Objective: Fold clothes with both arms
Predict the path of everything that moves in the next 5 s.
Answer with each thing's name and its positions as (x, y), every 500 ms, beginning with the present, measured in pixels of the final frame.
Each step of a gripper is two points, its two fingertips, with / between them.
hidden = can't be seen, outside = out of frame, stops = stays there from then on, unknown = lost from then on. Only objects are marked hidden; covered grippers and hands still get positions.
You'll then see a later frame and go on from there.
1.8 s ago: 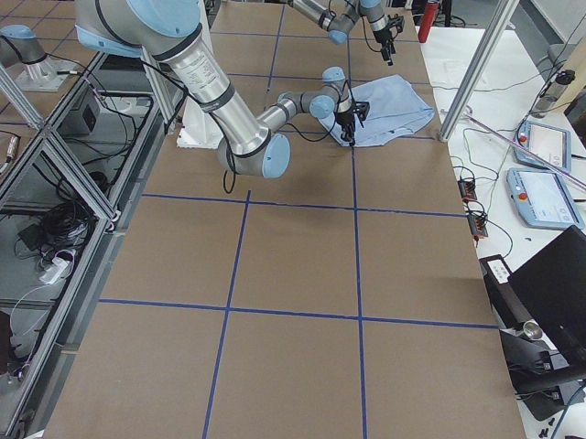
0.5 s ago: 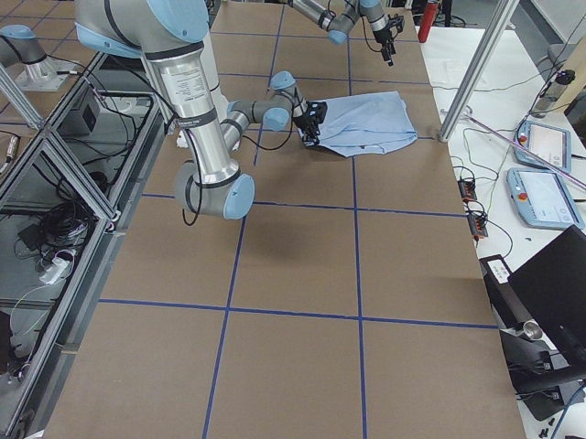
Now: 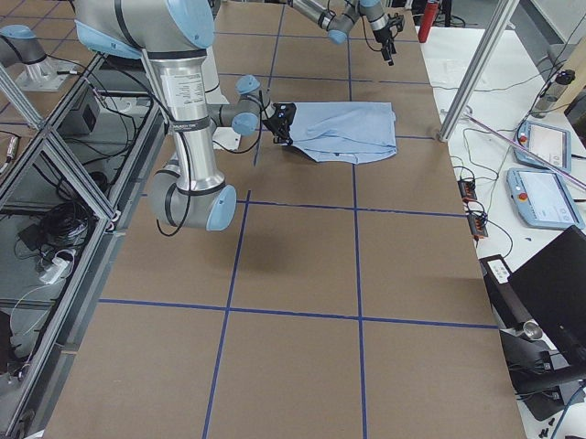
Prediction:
robot's right gripper: (289, 142)/(289, 144) (298, 125)/(296, 140) (308, 114)/(309, 131) (327, 119)/(328, 130) (330, 124)/(331, 133) (330, 126)/(330, 133) (328, 128)/(329, 133) (328, 131)/(328, 131) (329, 133)/(329, 133) (325, 145)/(325, 145) (324, 148)/(324, 148)

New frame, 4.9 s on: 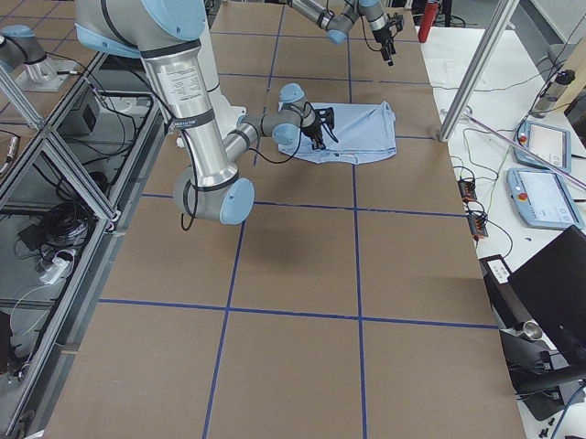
robot's left gripper: (393, 57)/(391, 67) (393, 57)/(391, 67) (393, 57)/(391, 67) (393, 58)/(390, 68) (392, 59)/(390, 69) (392, 59)/(390, 69) (392, 59)/(389, 69) (391, 60)/(389, 70) (391, 60)/(389, 70) (388, 63)/(387, 73) (357, 74)/(356, 80)
robot's right gripper: (324, 148)/(324, 148) (324, 133)/(324, 145) (306, 126)/(306, 142) (298, 135)/(298, 144) (295, 139)/(295, 149) (294, 141)/(294, 148) (295, 143)/(295, 143) (288, 145)/(288, 145) (286, 146)/(286, 146) (296, 127)/(294, 140) (301, 118)/(298, 138)

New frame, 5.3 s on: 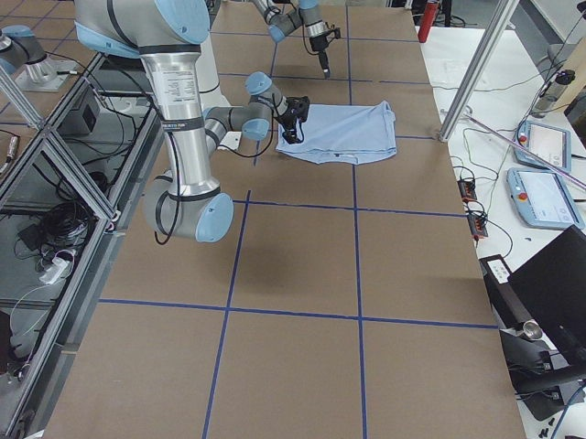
robot's left gripper: (326, 76)/(326, 79) (294, 87)/(295, 92) (282, 102)/(284, 108) (282, 106)/(283, 110) stops
robot's right gripper: (304, 122)/(300, 142) (307, 124)/(302, 144) (307, 125)/(302, 145) (307, 125)/(302, 145) (307, 126)/(302, 146) (308, 130)/(302, 149) (303, 132)/(294, 149) (296, 140)/(287, 154) (293, 145)/(286, 157) stops

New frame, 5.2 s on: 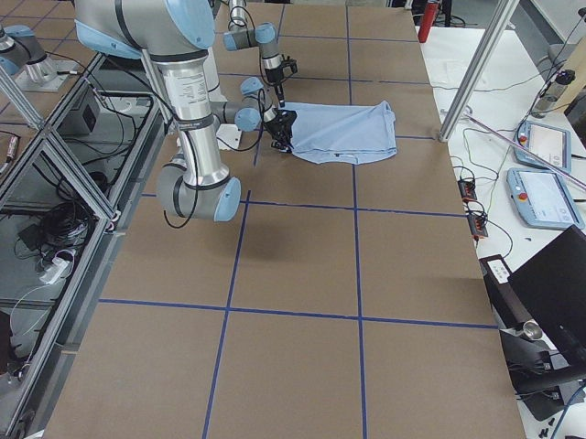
light blue shirt: (339, 133) (339, 130) (333, 128) (323, 127) (319, 127) (325, 130) (328, 132) stops
robot's left gripper: (283, 108)/(283, 108) (283, 105)/(283, 105) (277, 85)/(277, 85) (276, 65)/(276, 65) (304, 67)/(304, 67) (328, 78)/(328, 78) (345, 91)/(345, 91) (351, 101)/(351, 102) (351, 99)/(352, 102) (356, 83)/(355, 93) (356, 82)/(356, 91)
robot's right gripper: (292, 149)/(290, 152) (292, 143)/(292, 144) (283, 120)/(283, 121) (276, 113)/(276, 113) (295, 117)/(295, 118) (321, 125)/(321, 126) (339, 134)/(339, 135) (348, 142)/(347, 143) (353, 139)/(349, 145) (348, 122)/(342, 137) (328, 126)/(327, 139)

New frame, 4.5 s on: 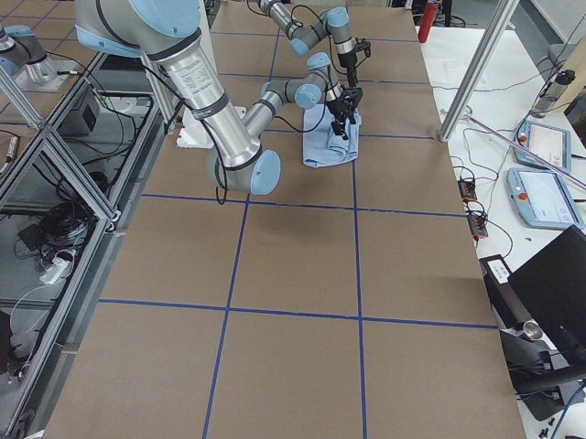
robot's right gripper: (347, 122)/(341, 137) (328, 127)/(327, 139) (335, 136)/(336, 147) (364, 143)/(364, 153) (392, 138)/(393, 150) (375, 123)/(375, 137) (346, 128)/(346, 140) (335, 134)/(335, 144) (333, 139)/(333, 147) (335, 143)/(334, 147) (344, 145)/(344, 145)

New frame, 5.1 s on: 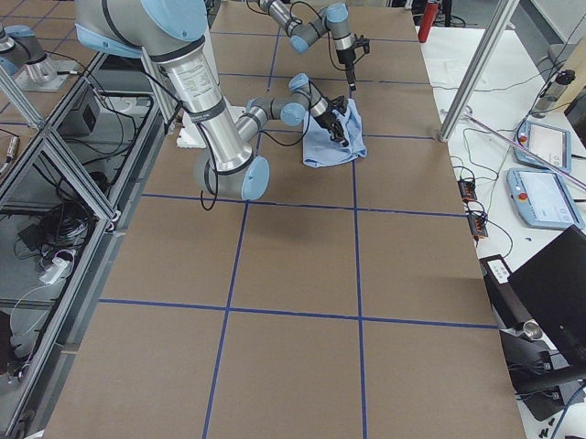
light blue shirt: (332, 135) (337, 138) (342, 141) stops
robot's left gripper: (354, 83)/(353, 92) (354, 83)/(353, 92) (351, 87)/(351, 96) (341, 103)/(342, 112) (343, 109)/(344, 121) (348, 108)/(350, 121) (366, 101)/(369, 114) (378, 93)/(381, 105) (367, 99)/(368, 110) (357, 107)/(357, 118) (361, 106)/(361, 119)
robot's right gripper: (347, 145)/(347, 145) (367, 149)/(367, 149) (379, 135)/(379, 140) (390, 124)/(390, 138) (390, 125)/(391, 139) (390, 127)/(390, 142) (390, 130)/(390, 144) stops

